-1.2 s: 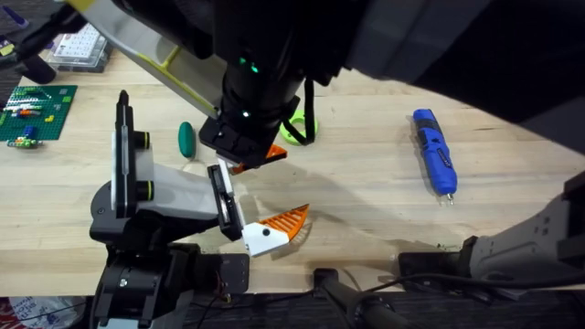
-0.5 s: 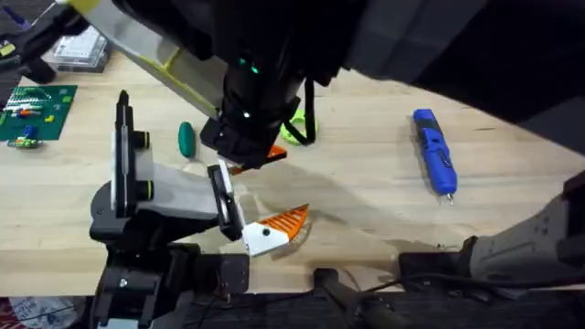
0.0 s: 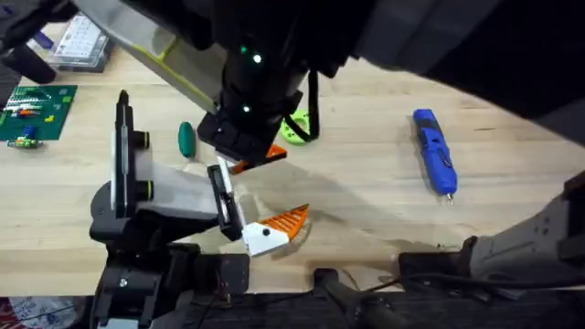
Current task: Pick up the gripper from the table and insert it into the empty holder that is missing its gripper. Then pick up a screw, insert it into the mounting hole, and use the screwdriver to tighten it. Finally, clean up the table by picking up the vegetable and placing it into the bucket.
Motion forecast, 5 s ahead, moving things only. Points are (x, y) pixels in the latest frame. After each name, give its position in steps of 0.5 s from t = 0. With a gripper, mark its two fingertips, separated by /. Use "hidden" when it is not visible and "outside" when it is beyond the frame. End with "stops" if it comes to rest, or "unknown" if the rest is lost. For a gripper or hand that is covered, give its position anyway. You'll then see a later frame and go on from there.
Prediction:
left gripper: (287, 154)/(309, 204) (287, 154)/(309, 204) (287, 154)/(309, 204) (287, 154)/(309, 204) (287, 154)/(309, 204) (287, 154)/(309, 204) (287, 154)/(309, 204) (288, 156)/(307, 200) (292, 166)/(301, 188) (296, 175)/(297, 177) (297, 175)/(298, 177)
right gripper: (234, 146)/(256, 110) (236, 146)/(258, 109) (236, 146)/(257, 110) (235, 147)/(256, 111) (236, 152)/(256, 116) (233, 165)/(259, 115) (227, 179)/(263, 107) (225, 185)/(267, 99) (224, 184)/(267, 98) stops

